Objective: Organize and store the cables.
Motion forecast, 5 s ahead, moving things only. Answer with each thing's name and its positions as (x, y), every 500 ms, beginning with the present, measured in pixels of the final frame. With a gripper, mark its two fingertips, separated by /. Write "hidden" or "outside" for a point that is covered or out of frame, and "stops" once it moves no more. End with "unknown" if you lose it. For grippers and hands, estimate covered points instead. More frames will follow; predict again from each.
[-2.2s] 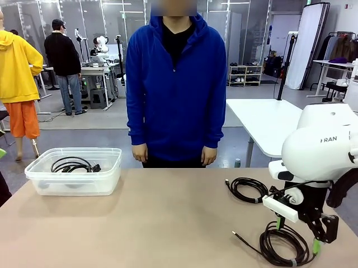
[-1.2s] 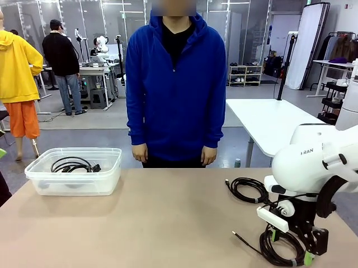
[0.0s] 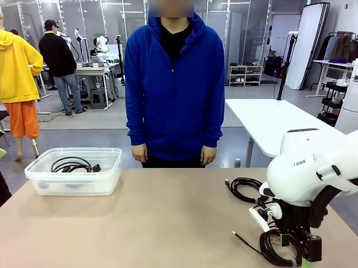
loosely coiled black cable: (283, 245) (283, 245) (283, 245) (283, 245) (283, 242) (283, 232) (286, 209) (289, 195) (284, 189) (250, 184) (198, 181)
robot's right gripper: (286, 248)/outside (286, 246)/outside (286, 245)/outside (289, 255)/outside (290, 258)/(294, 265) (290, 252)/(292, 257) (290, 221)/(291, 224) (295, 205)/(296, 209) (295, 205)/(296, 209) (249, 186)/(250, 189) (199, 191)/(200, 194)

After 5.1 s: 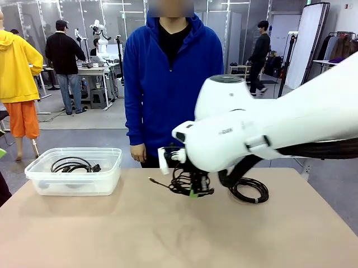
loosely coiled black cable: (188, 181) (174, 200) (172, 208) (172, 214) stops
robot's left gripper: outside/(1, 136) outside/(1, 136) outside/(1, 136) outside/(1, 136) outside/(1, 136) (11, 151)/(12, 130) (55, 157)/(57, 134) (83, 167)/(91, 144) (116, 180)/(125, 157) (142, 194)/(151, 173) (147, 198)/(154, 177)
robot's right gripper: (191, 193)/(192, 196) (175, 210)/(175, 213) (174, 219)/(175, 222) (173, 213)/(174, 226) (173, 207)/(174, 225) (179, 192)/(179, 213) (237, 168)/(237, 190) (288, 147)/(287, 168) (343, 141)/(347, 162) outside outside

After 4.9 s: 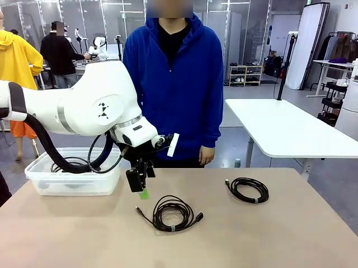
loosely coiled black cable: (172, 215) (172, 215) (172, 215) (172, 215) (172, 215) (172, 215) (172, 215) (173, 214) (174, 200) (174, 179) (174, 175)
robot's left gripper: (147, 197)/(154, 177) (149, 199)/(156, 178) (168, 212)/(172, 192) (179, 228)/(177, 208) (179, 236)/(176, 215) (178, 234)/(175, 213) (176, 233)/(175, 226) (176, 229)/(176, 229) (177, 228)/(176, 225) (177, 198)/(177, 195) (175, 190)/(175, 187)

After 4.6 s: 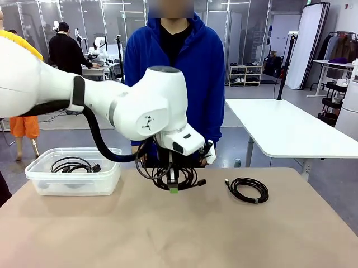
loosely coiled black cable: (174, 175) (174, 175) (164, 166) (134, 148) (103, 140) (87, 139) (73, 138) (71, 140) (71, 147) (73, 158) (73, 166)
robot's left gripper: (176, 192)/(176, 189) (175, 190)/(175, 187) (171, 186)/(171, 183) (132, 157)/(133, 155) (91, 154)/(92, 151) (69, 148)/(70, 146) (71, 151)/(72, 149) (68, 151)/(69, 149) (70, 158)/(71, 156) (71, 163)/(72, 160) (71, 160)/(74, 151)

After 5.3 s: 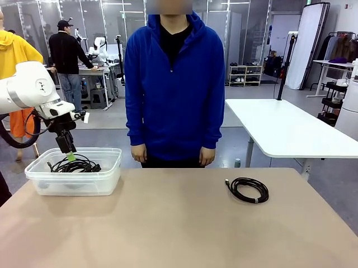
robot's left gripper: (71, 160)/(74, 152) (71, 160)/(73, 151) (71, 160)/(74, 151) (71, 160)/(74, 151) (71, 160)/(74, 151) (68, 149)/(71, 141) (30, 121)/(36, 114) (14, 151)/(23, 140) (12, 153)/(22, 141) stops
robot's right gripper: outside outside outside outside outside outside (355, 153)/outside (314, 138)/(315, 150) (277, 146)/(275, 158) (277, 145)/(275, 157) (283, 146)/(288, 160)

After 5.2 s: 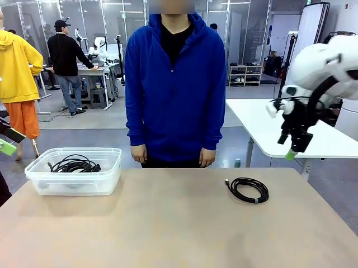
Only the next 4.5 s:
tightly coiled black cable: (248, 190) (248, 190) (248, 190) (248, 190) (248, 190) (250, 186) (253, 179) (256, 172) (255, 156) (238, 151)
robot's right gripper: (280, 144)/(287, 158) (261, 155)/(268, 168) (257, 182)/(261, 196) (255, 192)/(259, 206) (256, 196)/(259, 208) (257, 201)/(258, 206) (257, 202)/(257, 204) (257, 190)/(258, 192) (258, 166)/(258, 168) (239, 164)/(239, 167)

